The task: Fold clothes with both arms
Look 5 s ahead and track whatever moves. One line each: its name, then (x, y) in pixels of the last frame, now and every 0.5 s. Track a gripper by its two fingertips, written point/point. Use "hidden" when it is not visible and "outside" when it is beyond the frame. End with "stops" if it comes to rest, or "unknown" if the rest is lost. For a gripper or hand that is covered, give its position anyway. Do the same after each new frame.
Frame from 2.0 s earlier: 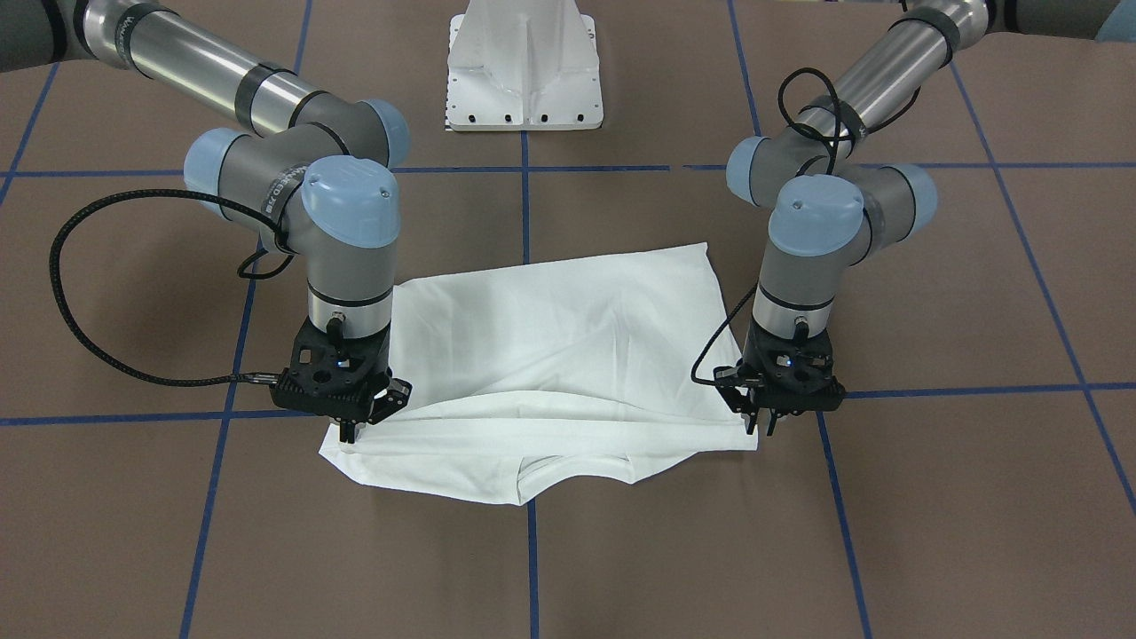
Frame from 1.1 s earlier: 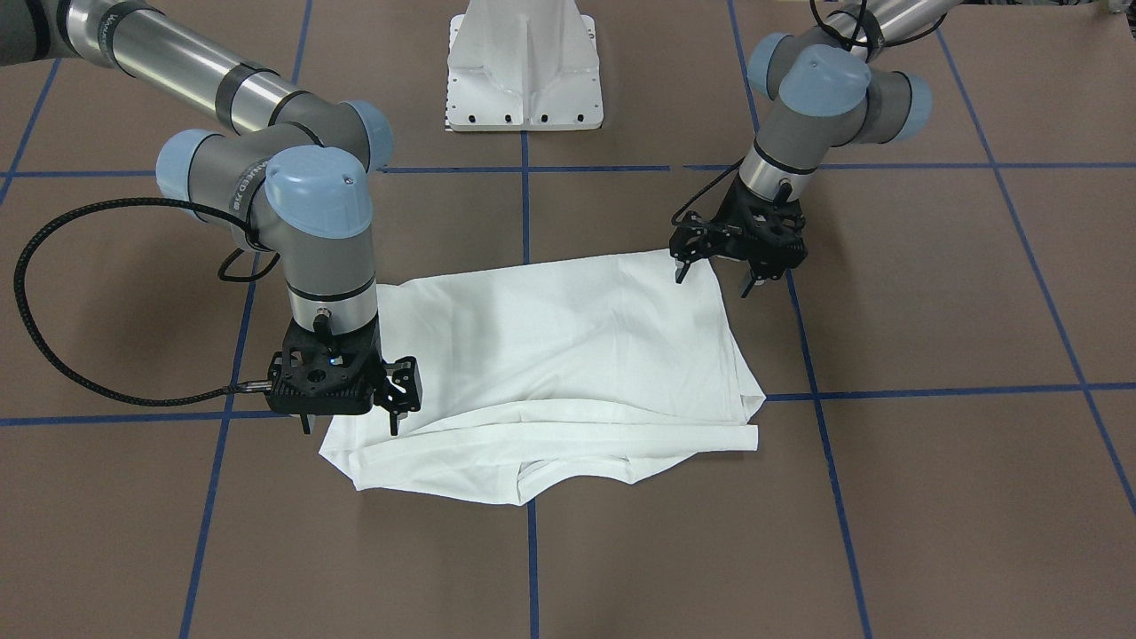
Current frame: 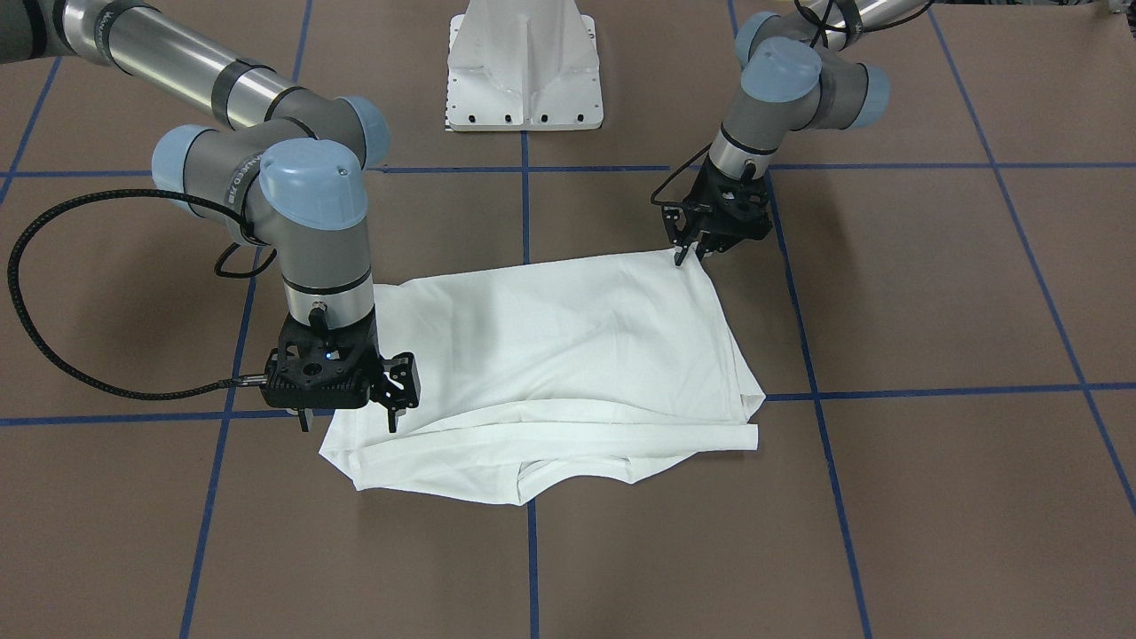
white T-shirt: (548, 376) (603, 391) (657, 405) (687, 421) (697, 439) (706, 454) (706, 454) (706, 454) (706, 454) (695, 453) (652, 446)
robot's left gripper: (695, 266)/(675, 262) (710, 262)/(707, 261) (831, 353)/(828, 352) (883, 509)/(879, 509) (915, 568)/(875, 564) (941, 533)/(861, 519) (941, 527)/(860, 512) (943, 523)/(862, 509) stops
robot's right gripper: (390, 427)/(312, 426) (394, 425)/(317, 424) (401, 421)/(324, 421) (412, 415)/(335, 416) (448, 398)/(374, 400) (556, 416)/(488, 412) (601, 436)/(546, 433) (592, 441)/(544, 438) (582, 439)/(545, 436) (568, 436)/(559, 435) (556, 417)/(553, 416)

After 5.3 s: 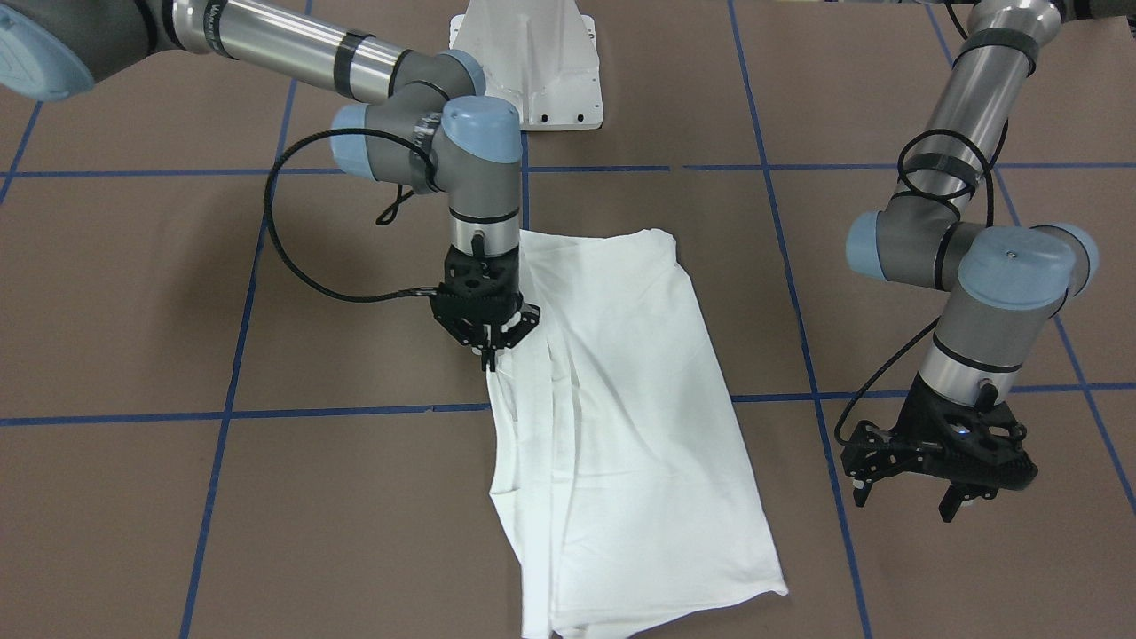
white T-shirt: (625, 442) (597, 430) (569, 417) (548, 408) (548, 408) (548, 408) (548, 406) (548, 404) (543, 402) stops
robot's left gripper: (941, 516)/(861, 501) (939, 515)/(860, 500) (938, 513)/(859, 498) (938, 513)/(858, 498) (937, 513)/(858, 498) (937, 513)/(858, 498) (936, 513)/(857, 498) (934, 512)/(855, 497) (934, 512)/(854, 496) (906, 482)/(829, 464) (798, 347)/(732, 330)
robot's right gripper: (494, 372)/(492, 371) (436, 321)/(433, 321) (484, 328)/(438, 327) (544, 354)/(483, 350) (521, 358)/(480, 356) (511, 352)/(491, 352) (495, 351)/(493, 351) (427, 347)/(427, 347) (418, 345)/(400, 345) (468, 301)/(407, 305) (467, 226)/(402, 232)

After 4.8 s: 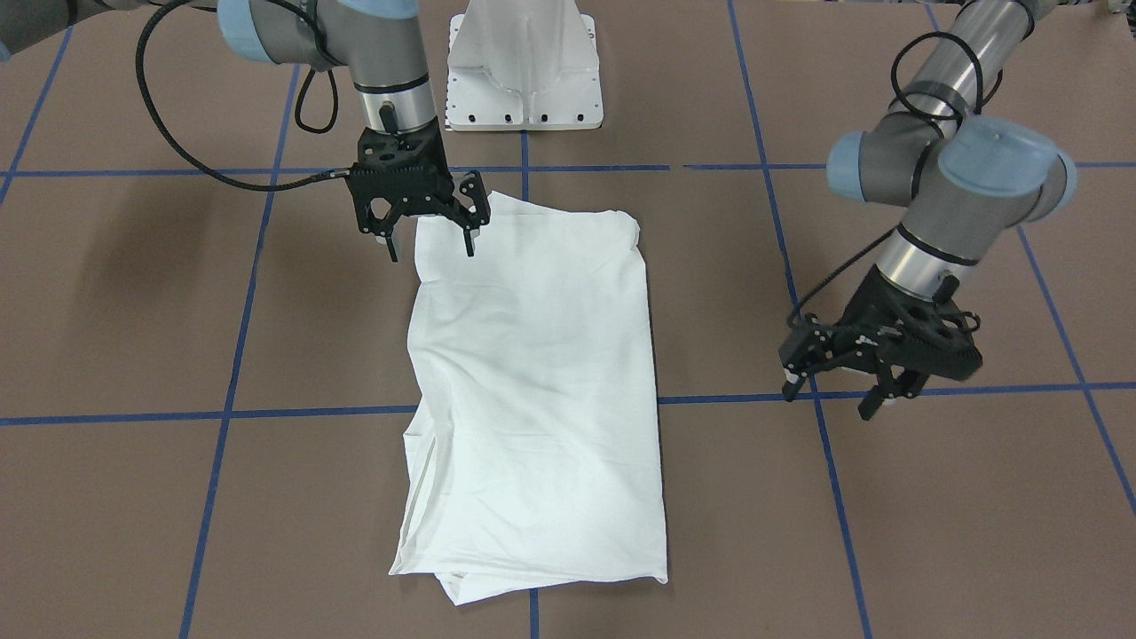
robot's left gripper: (859, 415)/(788, 398) (723, 289)/(663, 277) (665, 250)/(610, 243) (652, 239)/(599, 233) (645, 239)/(599, 233) (636, 240)/(600, 235) (616, 235)/(610, 234) (612, 227)/(606, 226) stops
robot's right gripper: (469, 254)/(401, 259) (453, 210)/(391, 218) (444, 209)/(382, 218) (445, 210)/(383, 218) (446, 210)/(384, 218) (446, 209)/(384, 218) (449, 207)/(387, 215) (461, 202)/(409, 198) (474, 219)/(436, 201) (482, 219)/(452, 202) (486, 219)/(456, 201)

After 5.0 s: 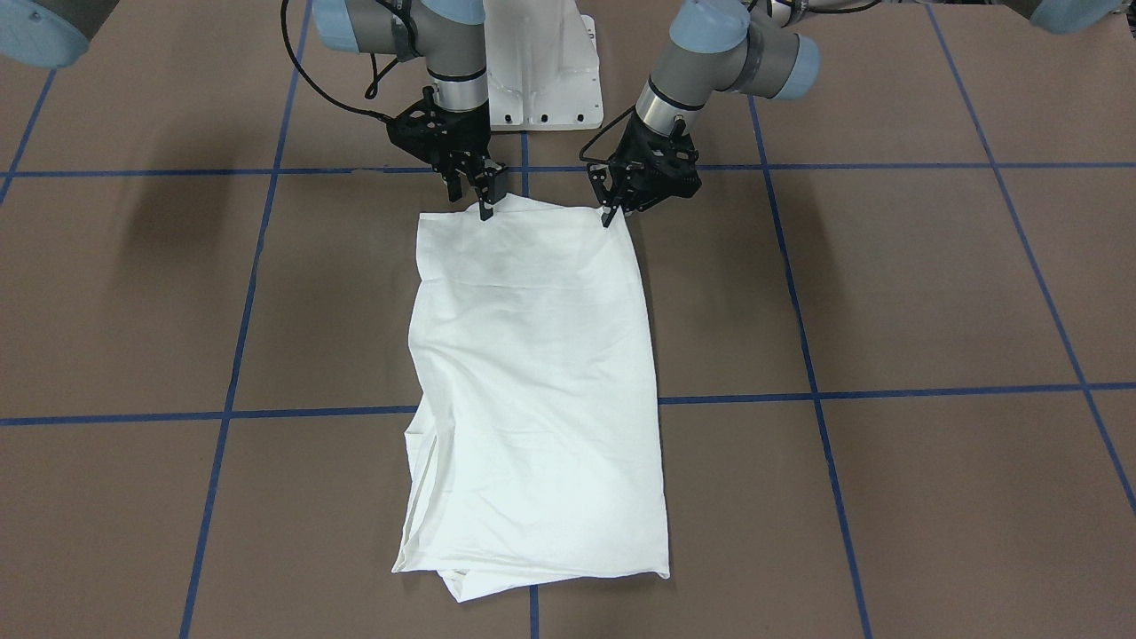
white T-shirt: (536, 396) (536, 396) (536, 396) (536, 396) (537, 387) (545, 338) (553, 289) (561, 280) (570, 318) (579, 356) (585, 378)
robot's left gripper: (611, 226)/(606, 225) (610, 223)/(605, 223) (611, 223)/(606, 223) (611, 223)/(606, 222) (610, 223)/(605, 222) (607, 213)/(602, 212) (608, 135)/(603, 133) (626, 127)/(620, 126) (662, 214)/(656, 213) (672, 317)/(666, 317) (695, 398)/(689, 398)
robot's right gripper: (486, 219)/(457, 202) (488, 224)/(460, 207) (486, 225)/(463, 208) (487, 223)/(466, 208) (477, 217)/(476, 216) (473, 211)/(473, 210) (451, 137)/(450, 136) (464, 120)/(463, 120) (483, 197)/(482, 196) (509, 294)/(508, 294) (536, 341)/(535, 340)

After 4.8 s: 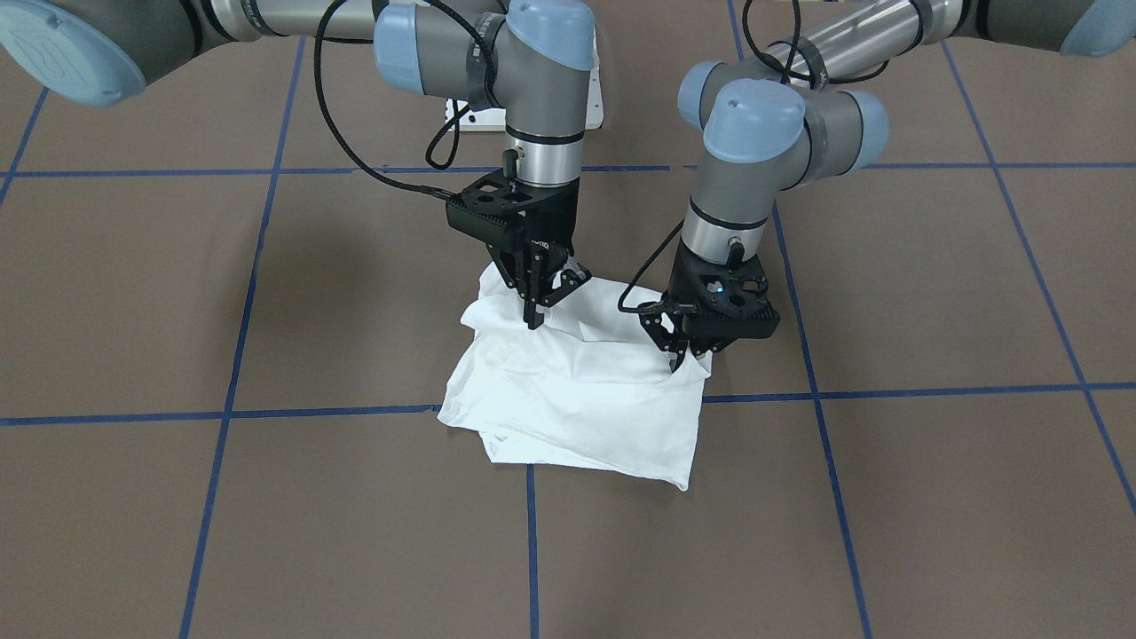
white T-shirt: (584, 376) (585, 380) (587, 384) (588, 387) (588, 387) (588, 387) (588, 387) (576, 378) (551, 360) (536, 353) (533, 351)
robot's left gripper: (684, 371)/(678, 371) (697, 415)/(689, 415) (774, 435)/(709, 421) (797, 436)/(726, 416) (799, 436)/(728, 415) (798, 435)/(728, 415) (799, 436)/(729, 415) (799, 436)/(729, 415) (799, 435)/(729, 415) (800, 433)/(730, 413) (783, 421)/(713, 402)
robot's right gripper: (532, 326)/(532, 326) (526, 357)/(523, 356) (544, 370)/(496, 349) (565, 346)/(507, 319) (551, 321)/(502, 293) (550, 306)/(503, 278) (543, 305)/(498, 278) (518, 296)/(509, 291) (459, 276)/(457, 275) (435, 284)/(433, 282) (440, 295)/(407, 284)

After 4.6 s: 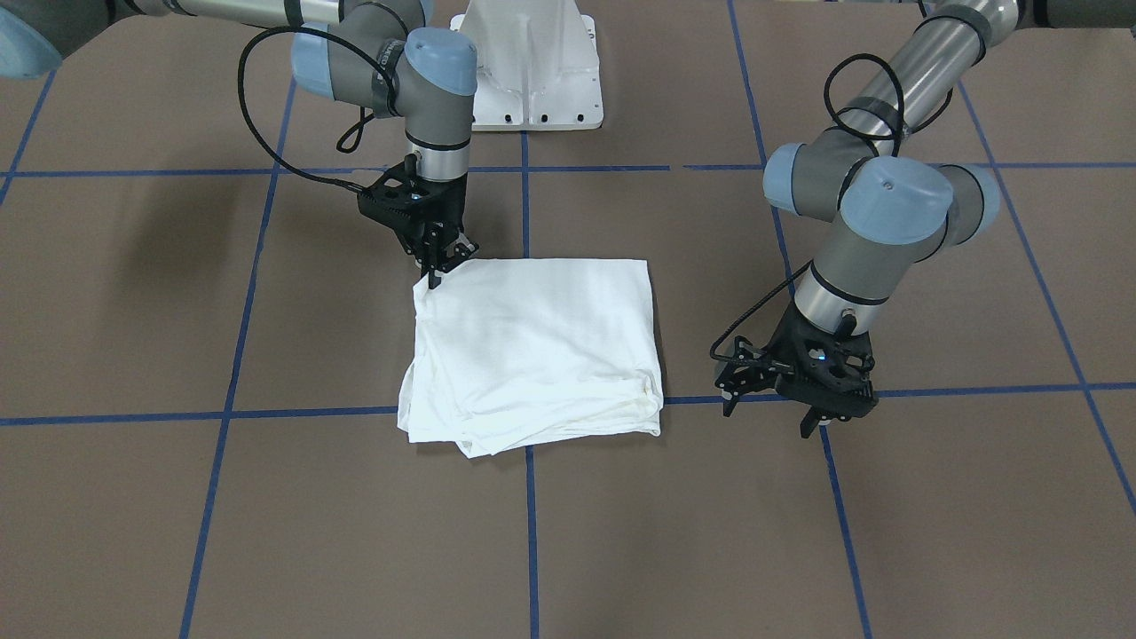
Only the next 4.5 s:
white T-shirt: (533, 351) (533, 351) (533, 351) (533, 351) (534, 353) (542, 361) (550, 369) stops
robot's left gripper: (800, 432)/(730, 412) (763, 410)/(694, 391) (692, 366)/(631, 347) (685, 362)/(626, 347) (706, 423)/(643, 418) (756, 492)/(687, 494) (766, 472)/(694, 465) (907, 368)/(823, 347) outside/(1065, 266) outside
robot's right gripper: (432, 286)/(429, 285) (438, 301)/(389, 286) (402, 323)/(331, 310) (397, 324)/(326, 311) (396, 323)/(325, 310) (396, 321)/(324, 309) (387, 319)/(313, 310) (244, 333)/(159, 337) outside outside

